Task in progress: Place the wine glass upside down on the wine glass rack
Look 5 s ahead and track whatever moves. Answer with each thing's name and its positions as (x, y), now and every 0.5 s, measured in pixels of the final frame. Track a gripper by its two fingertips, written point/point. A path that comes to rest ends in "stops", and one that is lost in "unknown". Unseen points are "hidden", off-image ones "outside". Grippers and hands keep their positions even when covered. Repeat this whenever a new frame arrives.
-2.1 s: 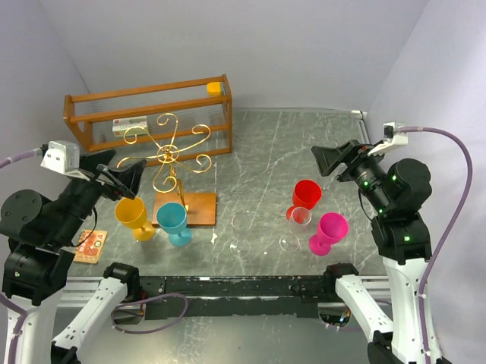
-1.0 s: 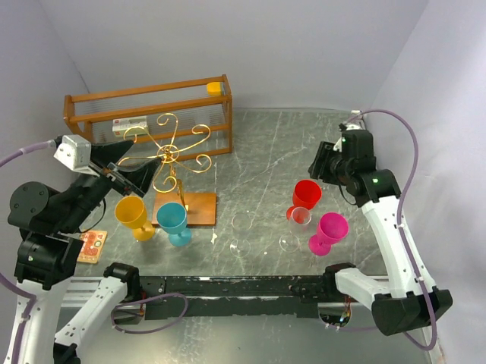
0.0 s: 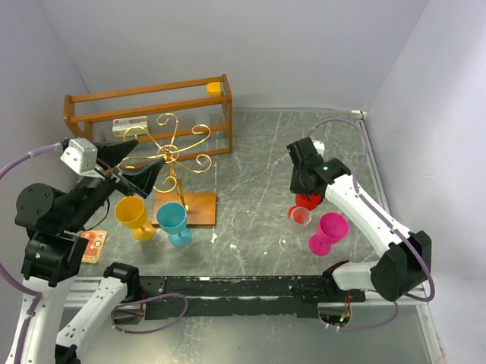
red wine glass: (305, 199) (295, 168) (289, 136) (289, 121) (284, 118) (277, 118) (268, 120) (263, 123) (261, 124) (253, 120) (243, 118)
robot's left gripper: (138, 141)/(163, 158) (148, 140)/(170, 159) (175, 129)/(184, 146) (231, 126)/(236, 130) (250, 111)/(260, 106) (248, 108)/(253, 103) (245, 107)/(249, 104) (241, 104)/(241, 103) (240, 102)/(240, 102) (239, 99)/(239, 99) (231, 103)/(231, 103)
robot's right gripper: (296, 190)/(298, 190) (290, 171)/(291, 172) (295, 131)/(295, 131) (301, 125)/(301, 125) (297, 124)/(298, 124) (292, 125)/(292, 125) (282, 133)/(282, 133) (272, 144)/(272, 143) (269, 149)/(270, 146) (267, 161)/(276, 153) (277, 153)/(288, 143)

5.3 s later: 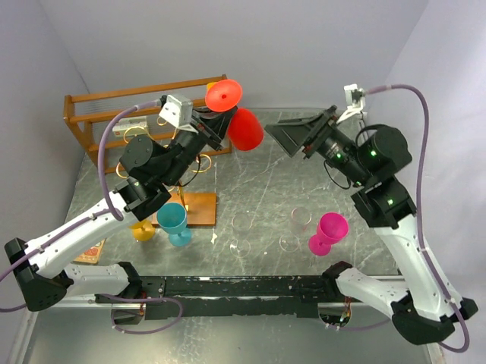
red wine glass: (237, 117) (239, 121) (242, 127) (244, 126) (245, 122) (230, 123) (213, 124) (199, 127) (191, 131) (194, 137) (206, 138)
robot's left gripper: (234, 105)/(234, 105) (241, 110)/(241, 110) (245, 122)/(245, 122) (241, 119)/(249, 128) (187, 124)/(208, 138) (128, 142)/(153, 151) (122, 154)/(146, 162) (117, 154)/(142, 161) (118, 154)/(142, 161) (124, 154)/(148, 161) (127, 154)/(151, 161)
robot's right gripper: (267, 126)/(278, 122) (250, 119)/(254, 120) (248, 114)/(250, 117) (250, 116)/(250, 117) (251, 109)/(252, 109) (235, 111)/(236, 112) (210, 113)/(211, 113) (196, 112)/(197, 112) (187, 118)/(188, 119) (192, 126)/(192, 126) (203, 126)/(203, 126)

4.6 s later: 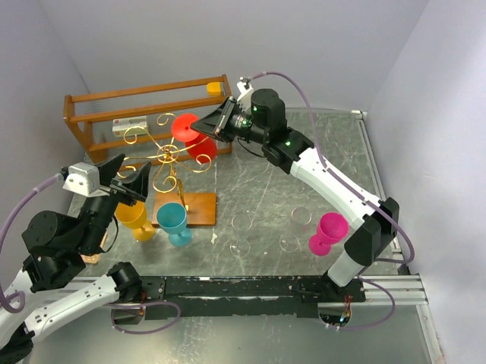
red wine glass: (195, 139) (209, 137) (211, 135) (208, 134) (204, 141) (202, 144) stops
robot's left gripper: (125, 153)/(149, 160) (127, 154)/(151, 161) (131, 153)/(155, 161) (140, 154)/(163, 163) (141, 151)/(165, 161) (143, 150)/(168, 161) (151, 151)/(176, 165) (160, 154)/(183, 168) (163, 153)/(185, 165) (164, 157)/(186, 169) (166, 161)/(185, 176)
robot's right gripper: (193, 126)/(193, 126) (205, 124)/(206, 125) (205, 121)/(205, 121) (199, 121)/(201, 122) (198, 119)/(207, 123) (200, 119)/(214, 124) (241, 148)/(258, 149) (286, 188)/(300, 188) (290, 207)/(301, 207) (289, 213)/(296, 213) (290, 213)/(292, 213)

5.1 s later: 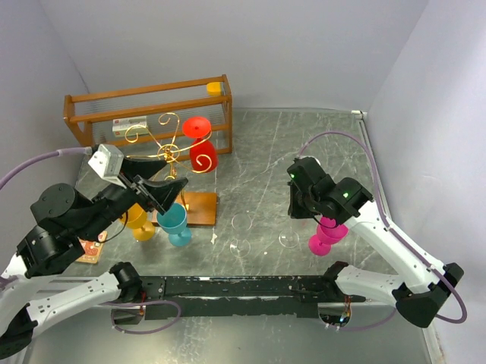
clear flute glass: (295, 223) (289, 197) (290, 176) (292, 156) (294, 137) (290, 133) (292, 131) (289, 131) (288, 130) (281, 128) (266, 131)
robot's left gripper: (167, 161)/(187, 177) (186, 163)/(205, 180) (226, 156)/(241, 169) (253, 146)/(269, 142) (271, 125)/(282, 114) (268, 108)/(271, 103) (262, 100)/(263, 97) (260, 95)/(262, 92) (264, 95)/(266, 91) (266, 89)/(266, 89) (253, 93)/(253, 93)
robot's right gripper: (290, 212)/(292, 212) (286, 189)/(287, 189) (286, 158)/(287, 158) (306, 147)/(307, 147) (314, 139)/(315, 140) (308, 151)/(308, 151) (312, 150)/(312, 151) (304, 152)/(304, 152) (300, 153)/(300, 153) (296, 155)/(297, 155) (297, 167)/(306, 169)

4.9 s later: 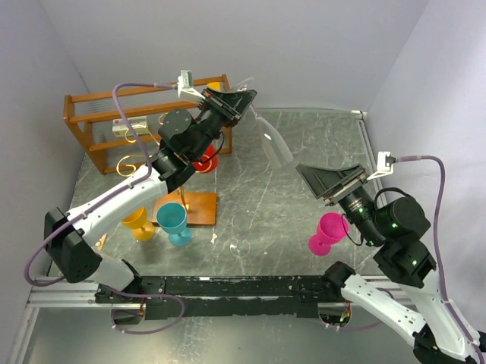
clear flute glass: (267, 130) (260, 143) (253, 155) (250, 161) (246, 161) (254, 155) (253, 163) (241, 166) (223, 174) (214, 177) (208, 177)
robot's left gripper: (254, 92)/(254, 92) (257, 107)/(257, 107) (267, 129)/(267, 129) (266, 138)/(266, 138) (259, 135)/(261, 139) (245, 129)/(255, 140) (190, 146)/(204, 159) (147, 151)/(165, 160) (135, 156)/(154, 163) (138, 160)/(156, 168) (137, 164)/(154, 172)
robot's right gripper: (298, 164)/(305, 167) (286, 171)/(300, 162) (258, 152)/(269, 145) (247, 153)/(250, 151) (242, 152)/(245, 150) (250, 147)/(253, 145) (252, 152)/(255, 150) (237, 157)/(240, 154) (218, 166)/(221, 163) (206, 172)/(208, 169) (198, 169)/(201, 166)

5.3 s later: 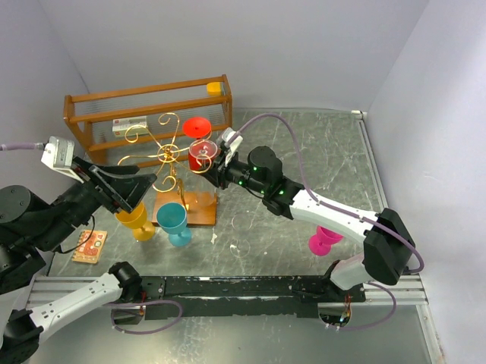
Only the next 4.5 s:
robot's left gripper: (139, 166)/(155, 174) (138, 167)/(155, 174) (140, 169)/(157, 175) (140, 169)/(157, 176) (141, 170)/(158, 176) (140, 171)/(157, 177) (139, 174)/(156, 181) (156, 189)/(170, 200) (169, 195)/(180, 207) (171, 188)/(183, 201)
robot's right gripper: (197, 170)/(200, 167) (194, 174)/(196, 171) (192, 177)/(193, 174) (199, 182)/(201, 179) (203, 177)/(205, 173) (199, 177)/(202, 172) (212, 178)/(227, 164) (251, 187)/(269, 184) (255, 213)/(269, 210) (246, 224)/(256, 220)

